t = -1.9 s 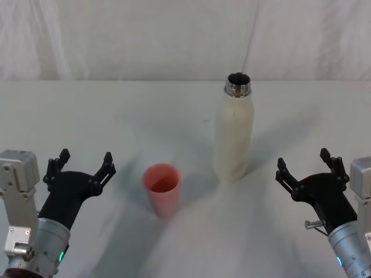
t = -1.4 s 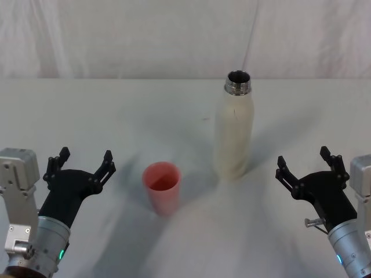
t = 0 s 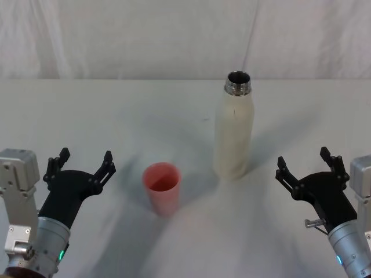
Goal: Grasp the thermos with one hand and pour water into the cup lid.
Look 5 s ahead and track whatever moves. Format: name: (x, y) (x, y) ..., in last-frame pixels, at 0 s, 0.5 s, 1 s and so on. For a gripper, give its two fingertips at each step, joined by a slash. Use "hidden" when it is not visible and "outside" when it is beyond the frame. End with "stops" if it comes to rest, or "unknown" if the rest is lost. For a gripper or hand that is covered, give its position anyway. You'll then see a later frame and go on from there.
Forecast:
cream thermos bottle: (234, 130) (234, 130) (234, 130) (234, 130) (234, 130) (233, 130) (233, 130) (232, 130) (231, 121) (234, 113) (234, 112)
robot's right gripper: (280, 156)/(320, 148) (266, 153)/(305, 143) (241, 146)/(278, 134) (229, 140)/(265, 127) (221, 135)/(256, 122) (216, 134)/(250, 122) (213, 134)/(246, 122) (209, 132)/(242, 120) (208, 122)/(241, 108) (212, 117)/(245, 103) (211, 117)/(245, 103)

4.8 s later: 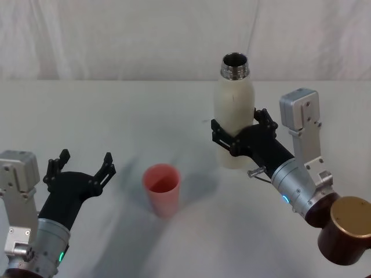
cream thermos bottle: (234, 113) (234, 111) (234, 111) (234, 111) (234, 112) (234, 113) (235, 114) (243, 118) (248, 129) (248, 136) (242, 142)
robot's right gripper: (212, 117)/(245, 103) (211, 118)/(245, 104) (211, 118)/(244, 104) (211, 118)/(244, 104) (211, 118)/(244, 104) (211, 118)/(245, 104) (211, 118)/(245, 104) (221, 127)/(253, 105) (229, 145)/(255, 115) (231, 151)/(251, 119) (227, 158)/(240, 125)

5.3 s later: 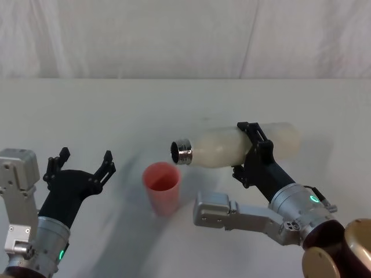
cream thermos bottle: (239, 145) (238, 144) (236, 142) (236, 141) (237, 139) (238, 137) (237, 139) (235, 142) (233, 145) (243, 146) (255, 146)
robot's right gripper: (224, 161)/(234, 128) (222, 161)/(228, 128) (223, 157)/(227, 125) (224, 155)/(228, 123) (226, 153)/(229, 121) (226, 153)/(229, 121) (227, 152)/(229, 120) (225, 154)/(232, 121) (217, 159)/(231, 125) (226, 159)/(248, 125) (232, 158)/(262, 126)

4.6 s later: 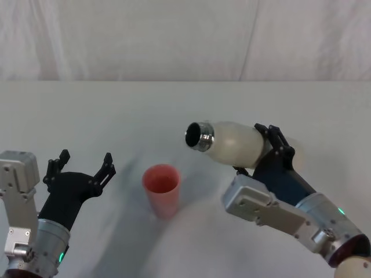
cream thermos bottle: (246, 147) (257, 145) (250, 135) (242, 127) (231, 121) (225, 118) (223, 118) (224, 119) (224, 120) (223, 121) (221, 125)
robot's right gripper: (227, 160)/(250, 126) (233, 155)/(264, 125) (229, 146)/(264, 121) (220, 138)/(253, 117) (209, 128)/(241, 111) (202, 124)/(233, 108) (202, 121)/(232, 108) (204, 121)/(234, 109) (202, 122)/(232, 110) (200, 123)/(231, 111) (201, 130)/(233, 115)

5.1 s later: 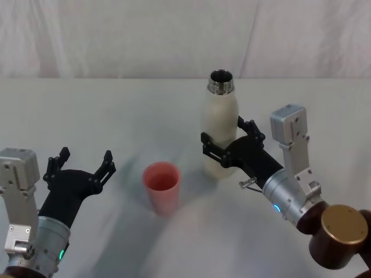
robot's right gripper: (201, 133)/(233, 117) (209, 147)/(242, 130) (229, 153)/(264, 136) (249, 158)/(286, 144) (252, 162)/(290, 149) (259, 156)/(298, 146) (257, 153)/(296, 143) (256, 154)/(294, 145) (261, 154)/(300, 146) (267, 154)/(307, 146) (268, 154)/(307, 146)

